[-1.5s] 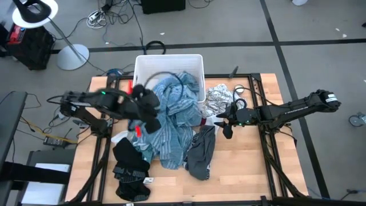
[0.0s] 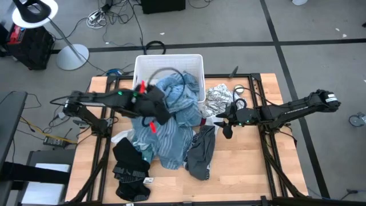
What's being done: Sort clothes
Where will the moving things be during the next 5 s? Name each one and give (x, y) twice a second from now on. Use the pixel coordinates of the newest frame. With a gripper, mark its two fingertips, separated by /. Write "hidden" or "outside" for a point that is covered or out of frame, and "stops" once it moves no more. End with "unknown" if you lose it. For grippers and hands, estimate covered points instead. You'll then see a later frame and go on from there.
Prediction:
blue striped garment: (168, 121) (162, 95) (156, 68) (157, 62) (164, 70) (171, 78) (172, 81) stops
robot's left gripper: (162, 99)/(162, 99) (150, 51)/(151, 51) (141, 9)/(141, 9) outside (158, 25)/(159, 25) (163, 43)/(166, 46) (151, 63)/(155, 68) (146, 90)/(149, 95) (140, 112)/(142, 117) (144, 129)/(145, 135) (142, 130)/(142, 135)

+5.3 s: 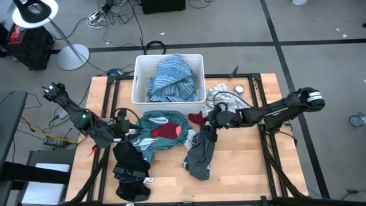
dark red sock with tag: (197, 118) (197, 118) (197, 118) (196, 116) (195, 105) (193, 100) (191, 98) (189, 95) stops
robot's right gripper: (200, 127)/(201, 121) (197, 123)/(199, 118) (199, 123)/(200, 121) (200, 118)/(200, 118) (201, 108)/(201, 108) (199, 87)/(199, 87) (189, 80)/(190, 80) (191, 85)/(192, 81) (200, 101)/(201, 97) (207, 124)/(207, 117) (208, 135)/(208, 128)

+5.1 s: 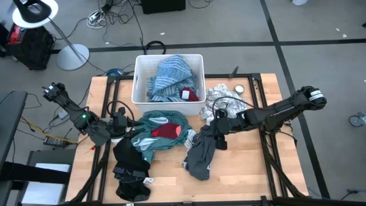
gray boxer briefs: (200, 153) (200, 153) (200, 153) (199, 146) (196, 130) (193, 113) (204, 76) (202, 60) (180, 73) (181, 88) (181, 90)
robot's right gripper: (208, 136)/(208, 130) (210, 141)/(209, 131) (212, 140)/(211, 133) (209, 136)/(209, 136) (199, 124)/(199, 124) (196, 87)/(196, 87) (209, 42)/(209, 42) (194, 23)/(194, 23) (182, 45)/(182, 45) (178, 74)/(178, 74) (181, 84)/(181, 83)

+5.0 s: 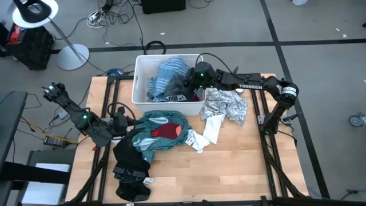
robot's left gripper: (144, 122)/(146, 128) (144, 122)/(145, 128) (145, 122)/(146, 128) (158, 122)/(158, 127) (166, 126)/(167, 131) (168, 126)/(170, 130) (168, 127)/(169, 127) (172, 125)/(172, 126) (172, 124)/(173, 129) (171, 126)/(172, 130) (173, 125)/(174, 125)
robot's right gripper: (181, 84)/(181, 83) (184, 82)/(186, 76) (208, 89)/(210, 83) (225, 112)/(227, 107) (222, 118)/(225, 113) stops

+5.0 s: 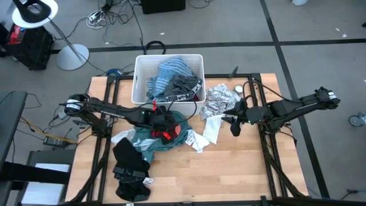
dark red sock with pink toe: (167, 130) (167, 130) (167, 130) (166, 130) (167, 129) (161, 110) (151, 72) (149, 70) (149, 79) (148, 82) (148, 82)
robot's left gripper: (173, 125)/(174, 125) (176, 127)/(177, 128) (178, 125)/(179, 131) (176, 126)/(176, 128) (177, 122)/(177, 122) (172, 104)/(172, 104) (152, 62)/(152, 62) (148, 63)/(151, 66) (147, 75)/(151, 80) (147, 96)/(150, 101) (155, 111)/(157, 116)

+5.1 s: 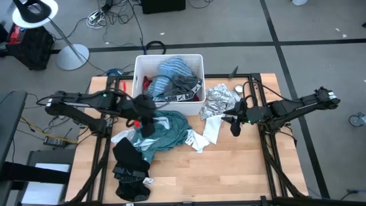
teal patterned garment: (160, 133) (160, 133) (160, 133) (160, 134) (160, 134) (160, 133) (160, 127) (156, 118) (155, 116) (156, 114) (157, 113)
robot's left gripper: (157, 116)/(159, 121) (165, 124)/(167, 131) (170, 132)/(172, 139) (172, 135)/(173, 141) (173, 135)/(173, 135) (176, 118)/(176, 118) (166, 93)/(166, 93) (145, 71)/(145, 71) (142, 36)/(142, 36) (155, 52)/(155, 52) (162, 68)/(163, 69)

